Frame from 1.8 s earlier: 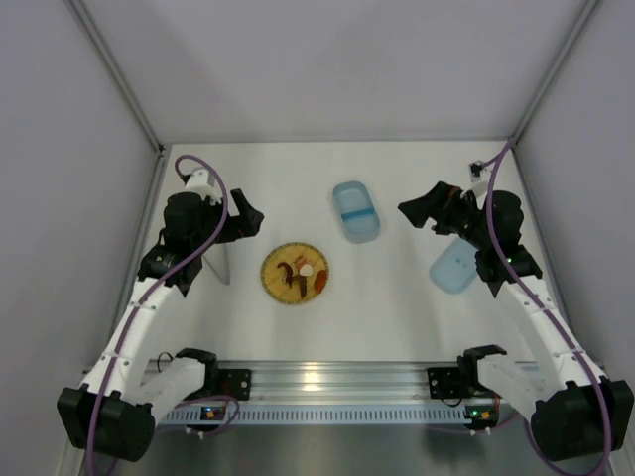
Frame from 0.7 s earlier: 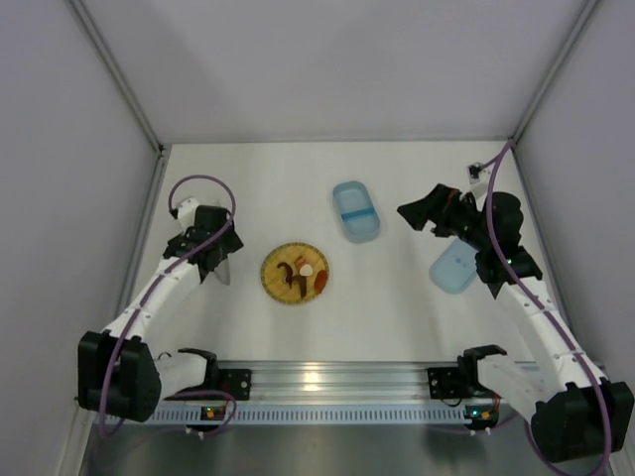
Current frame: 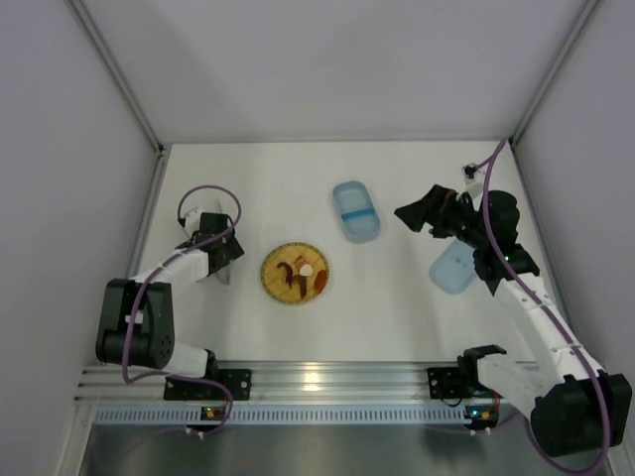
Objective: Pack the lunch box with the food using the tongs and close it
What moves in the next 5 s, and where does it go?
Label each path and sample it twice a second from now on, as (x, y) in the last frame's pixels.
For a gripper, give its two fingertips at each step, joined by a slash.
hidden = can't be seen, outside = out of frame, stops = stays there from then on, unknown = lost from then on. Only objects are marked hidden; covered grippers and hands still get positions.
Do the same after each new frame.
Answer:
metal tongs: (211, 241) (211, 241) (211, 240) (211, 239) (211, 236) (210, 230) (218, 228) (238, 237) (249, 256) (255, 276) (260, 286)
robot's left gripper: (203, 271)/(231, 254) (201, 269)/(225, 254) (208, 265)/(227, 253) (212, 258)/(227, 248) (217, 260)/(230, 251) (216, 253)/(229, 245) (217, 247)/(229, 240) (230, 250)/(244, 245) (236, 271)/(249, 267) (239, 293)/(252, 290) (242, 301)/(255, 299)

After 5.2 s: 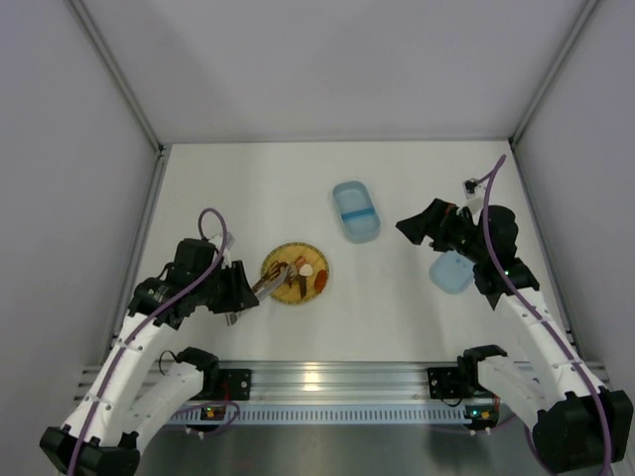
metal tongs: (262, 291) (264, 292) (265, 291) (267, 279) (269, 276) (282, 265) (309, 229) (323, 209) (330, 208) stops
dark red curved tentacle: (287, 273) (287, 273) (284, 271) (285, 260) (288, 257) (299, 245) (324, 211) (337, 191) (344, 191) (346, 190) (340, 205)
robot's left gripper: (245, 304)/(257, 303) (248, 308)/(259, 306) (251, 306)/(260, 305) (255, 294)/(264, 293) (256, 292)/(265, 291) (270, 277)/(279, 277) (296, 242)/(305, 241) (311, 222)/(320, 221) (321, 218)/(329, 217) stops

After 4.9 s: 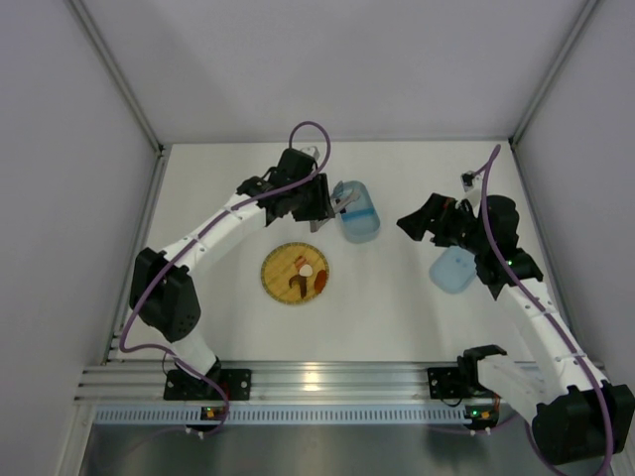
metal tongs: (334, 206) (327, 206) (307, 251) (301, 274) (300, 286) (299, 291) (299, 292) (297, 287) (300, 274) (320, 239) (337, 211)
orange chicken wing: (320, 281) (320, 281) (320, 281) (320, 281) (320, 281) (320, 281) (319, 279) (315, 270) (316, 255) (333, 220) (349, 192)
robot's left gripper: (320, 217)/(333, 215) (318, 216)/(332, 215) (288, 264)/(302, 265) (279, 286)/(292, 288) (278, 298)/(291, 300) (279, 302)/(292, 304) (280, 302)/(291, 304) (280, 298)/(290, 299) (282, 287)/(292, 288) (307, 250)/(316, 251) (331, 216)/(342, 217)
robot's right gripper: (399, 220)/(425, 224) (399, 220)/(425, 224) (401, 223)/(427, 226) (403, 224)/(429, 227) (405, 226)/(431, 229) (404, 230)/(430, 234) (404, 232)/(430, 236) (404, 232)/(430, 236) (404, 232)/(430, 236) (403, 228)/(429, 232) (402, 224)/(429, 227)

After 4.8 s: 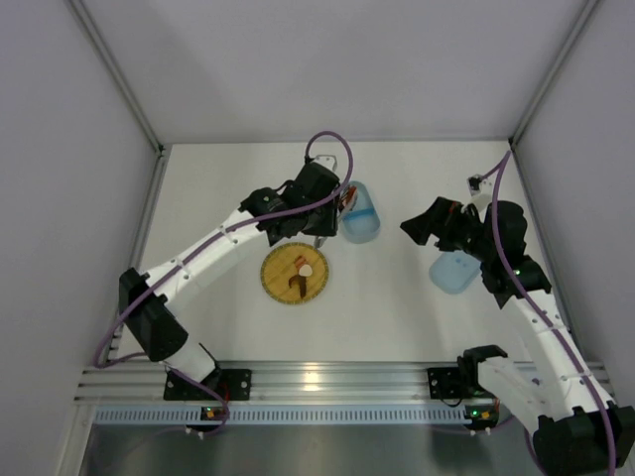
metal tongs: (336, 215) (338, 205) (340, 207) (339, 209) (314, 225) (292, 259) (288, 278) (287, 283) (287, 284) (287, 282) (292, 273)
white round food slice: (306, 270) (306, 270) (306, 270) (306, 270) (306, 270) (306, 270) (306, 270) (306, 270) (305, 269) (305, 266) (310, 258)
robot's left gripper: (324, 226)/(335, 227) (327, 211)/(337, 212) (332, 218)/(342, 219) (329, 221)/(342, 222) (304, 224)/(318, 224) (275, 274)/(289, 274) (272, 291)/(285, 291) (271, 296)/(285, 297) (272, 297)/(285, 297) (273, 297)/(283, 297) (275, 290)/(285, 290)
robot's right gripper: (403, 223)/(429, 227) (402, 224)/(429, 227) (403, 224)/(429, 227) (402, 225)/(429, 228) (402, 226)/(429, 229) (401, 228)/(427, 232) (401, 231)/(426, 236) stops

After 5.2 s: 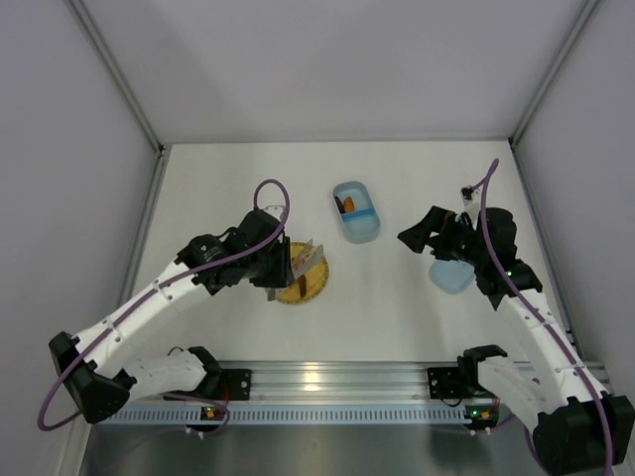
metal tongs: (297, 268) (325, 241) (334, 236) (335, 232) (308, 238) (285, 272) (284, 281) (284, 281) (303, 255) (323, 226) (339, 214)
white round food slice: (314, 252) (342, 225) (350, 227) (356, 230) stops
striped bacon piece: (298, 264) (298, 264) (298, 264) (298, 264) (298, 264) (298, 264) (298, 264) (297, 263) (315, 237) (335, 208) (354, 199)
robot's left gripper: (282, 280)/(293, 281) (313, 250)/(324, 251) (325, 244)/(336, 246) (321, 243)/(338, 246) (285, 256)/(303, 257) (268, 284)/(285, 285) (269, 291)/(285, 291) (272, 291)/(283, 291) (279, 276)/(289, 276) (312, 239)/(323, 239) (332, 221)/(344, 222)

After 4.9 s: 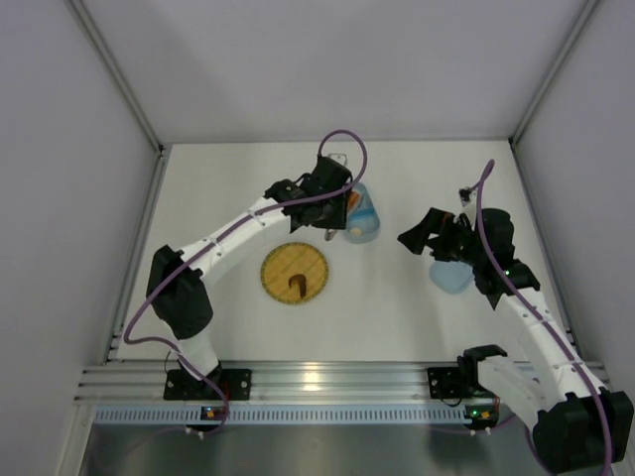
metal tongs: (342, 212) (325, 223) (307, 235) (290, 264) (278, 294) (276, 301) (278, 297) (280, 294) (283, 291) (280, 285) (274, 288)
robot's left gripper: (332, 222)/(344, 223) (331, 218)/(347, 219) (297, 235)/(314, 236) (263, 288)/(280, 291) (253, 313)/(269, 317) (258, 310)/(274, 312) (264, 306)/(277, 307) (265, 305)/(275, 307) (266, 303)/(275, 304) (268, 294)/(276, 295) (260, 298)/(272, 300)

